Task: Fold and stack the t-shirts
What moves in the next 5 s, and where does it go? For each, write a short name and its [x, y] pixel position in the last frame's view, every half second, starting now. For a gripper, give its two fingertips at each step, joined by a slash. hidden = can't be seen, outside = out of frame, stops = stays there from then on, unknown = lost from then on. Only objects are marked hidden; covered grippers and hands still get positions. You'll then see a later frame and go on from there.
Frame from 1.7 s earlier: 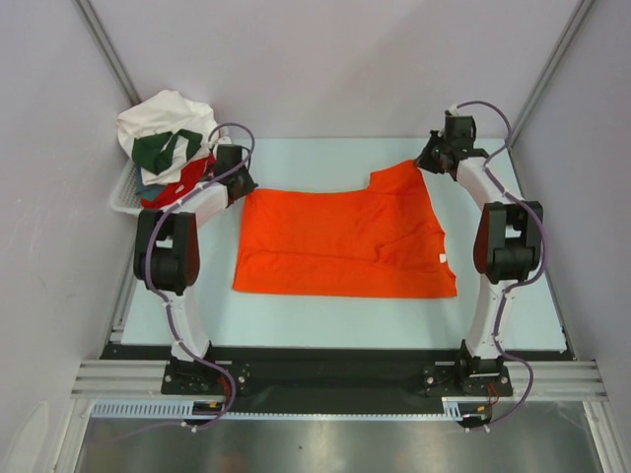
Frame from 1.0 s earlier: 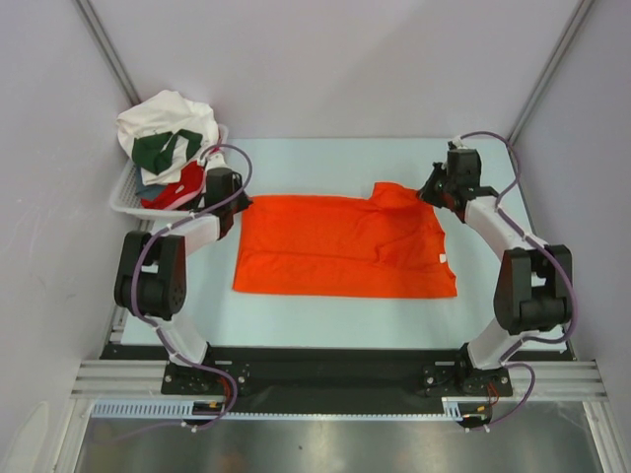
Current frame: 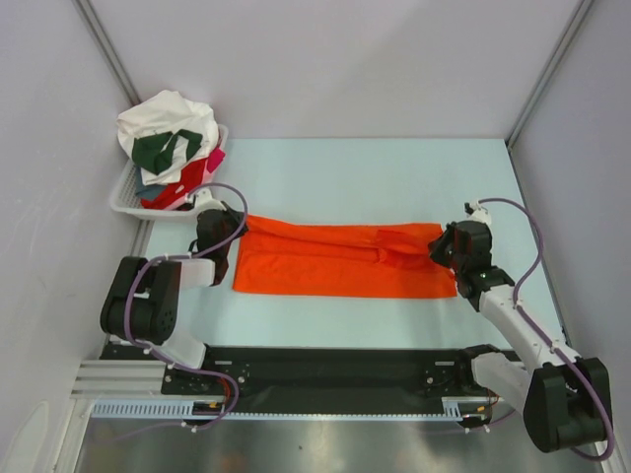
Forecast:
orange t-shirt: [345, 259] [345, 260] [345, 260] [345, 260] [345, 260] [345, 260] [345, 258] [353, 256] [353, 263] [352, 270] [354, 273]
robot's left gripper: [242, 213]/[242, 213] [227, 229]/[240, 218] [228, 224]/[249, 206] [247, 231]/[270, 216] [250, 217]/[269, 207] [260, 219]/[260, 219] [261, 237]/[261, 237] [273, 268]/[273, 268] [273, 270]/[273, 270] [265, 253]/[265, 253] [282, 278]/[294, 274]
robot's right gripper: [431, 244]/[431, 244] [429, 246]/[441, 252] [421, 247]/[431, 253] [420, 263]/[425, 267] [417, 272]/[417, 272] [408, 274]/[408, 274] [407, 266]/[407, 266] [409, 220]/[409, 220] [405, 233]/[405, 233] [407, 265]/[408, 265] [425, 252]/[436, 260]

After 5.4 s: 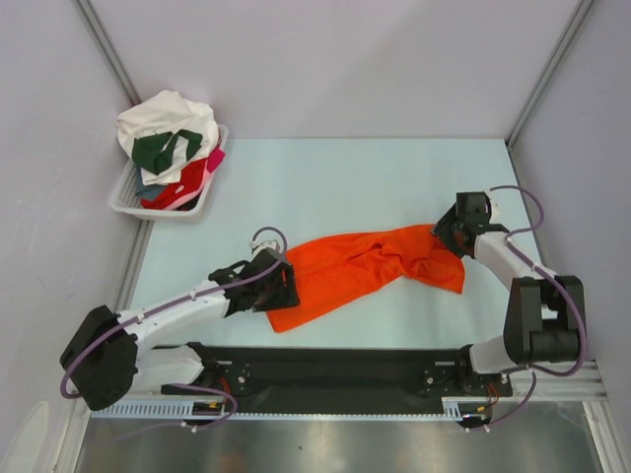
orange t-shirt: [358, 273] [360, 273] [360, 273] [360, 270] [362, 265] [356, 268] [347, 267] [341, 265] stops
robot's left gripper: [275, 305]/[298, 301] [271, 319]/[296, 315] [273, 319]/[282, 317] [272, 317]/[272, 317] [272, 317]/[272, 317] [267, 318]/[267, 318] [251, 303]/[251, 303] [240, 294]/[240, 294] [235, 290]/[235, 290] [229, 289]/[229, 289] [227, 286]/[231, 283]
robot's right gripper: [434, 233]/[448, 245] [427, 227]/[440, 238] [426, 224]/[435, 232] [435, 221]/[435, 221] [426, 188]/[439, 197] [437, 214]/[452, 226] [434, 250]/[449, 262] [432, 263]/[443, 276] [432, 269]/[444, 285] [435, 271]/[445, 287] [441, 269]/[452, 286]

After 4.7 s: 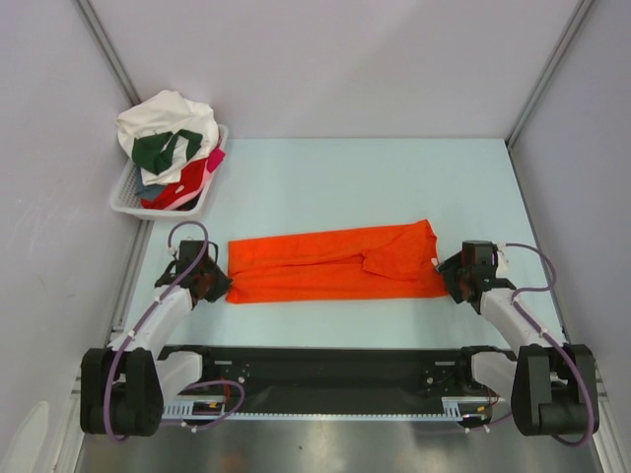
orange t-shirt: [337, 264] [337, 265] [337, 266] [340, 264] [353, 240] [354, 232] [353, 232] [353, 232] [352, 236] stops
robot's left gripper: [229, 287]/[229, 287] [221, 284]/[233, 275] [215, 272]/[232, 259] [216, 271]/[232, 258] [228, 276]/[245, 265] [244, 276]/[262, 267] [257, 265]/[270, 259] [268, 264]/[268, 264] [268, 272]/[268, 272] [268, 277]/[268, 277] [268, 278]/[268, 278]
robot's right gripper: [437, 269]/[448, 286] [446, 259]/[455, 269] [438, 246]/[445, 251] [435, 238]/[435, 238] [429, 187]/[429, 187] [385, 160]/[395, 168] [420, 159]/[432, 168] [419, 175]/[429, 183] [409, 185]/[417, 191] [409, 191]/[409, 191] [410, 206]/[410, 206]

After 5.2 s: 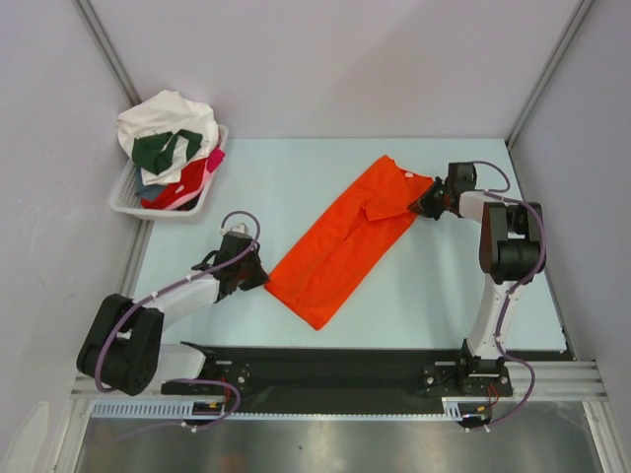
robot's left gripper: [268, 278]/[268, 278] [267, 278]/[267, 278] [267, 280]/[267, 280] [267, 281]/[267, 281] [270, 287]/[270, 287] [296, 306]/[296, 306] [310, 307]/[322, 303] [297, 293]/[315, 288] [307, 298]/[317, 296] [310, 302]/[314, 301] [312, 308]/[313, 307]
robot's right gripper: [410, 208]/[410, 208] [415, 207]/[415, 207] [414, 210]/[421, 216] [415, 212]/[424, 219] [415, 207]/[415, 207] [396, 184]/[396, 184] [377, 168]/[383, 175] [384, 234]/[391, 239] [378, 295]/[387, 297] [384, 309]/[392, 310] [388, 315]/[388, 315]

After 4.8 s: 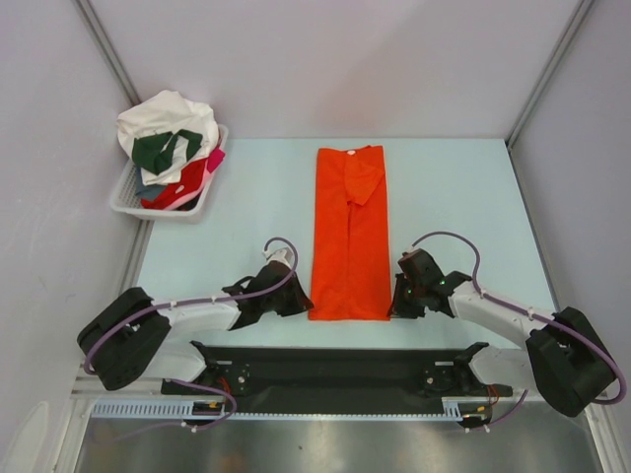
orange t-shirt: [350, 235] [350, 235] [350, 236] [351, 226] [354, 208] [352, 202] stops
robot's left gripper: [310, 305]/[312, 305] [307, 309]/[312, 308] [314, 315]/[314, 315] [313, 279]/[313, 279] [316, 230]/[316, 230] [316, 205]/[316, 205] [316, 192]/[316, 192] [307, 198]/[325, 189] [298, 233]/[315, 226] [310, 239]/[317, 237] [315, 244]/[315, 244]
robot's right gripper: [389, 315]/[389, 315] [388, 314]/[388, 314] [388, 314]/[388, 314] [394, 272]/[394, 272] [399, 225]/[399, 225] [393, 206]/[393, 206] [391, 196]/[391, 196] [387, 194]/[400, 201] [384, 229]/[394, 234] [385, 242]/[391, 245] [388, 243]/[388, 243]

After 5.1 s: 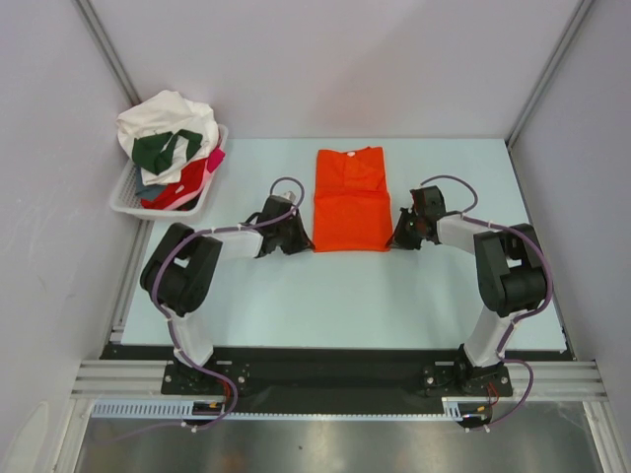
orange t-shirt: [352, 200] [351, 203] [351, 203] [352, 204] [352, 211] [354, 213] [356, 213] [359, 213] [356, 207] stops
robot's left gripper: [314, 247]/[314, 247] [308, 252]/[315, 250] [310, 252]/[315, 250] [317, 252]/[317, 252] [314, 248]/[314, 248] [309, 251]/[309, 251] [315, 222]/[315, 222] [321, 191]/[321, 191] [307, 179]/[327, 168] [317, 188]/[331, 183] [327, 184]/[328, 183]
robot's right gripper: [389, 245]/[389, 245] [386, 246]/[392, 249] [388, 248]/[391, 249] [389, 249]/[389, 249] [390, 246]/[390, 246] [392, 252]/[392, 252] [401, 224]/[401, 224] [402, 194]/[402, 194] [390, 178]/[408, 191] [389, 182]/[397, 187] [390, 187]/[390, 187]

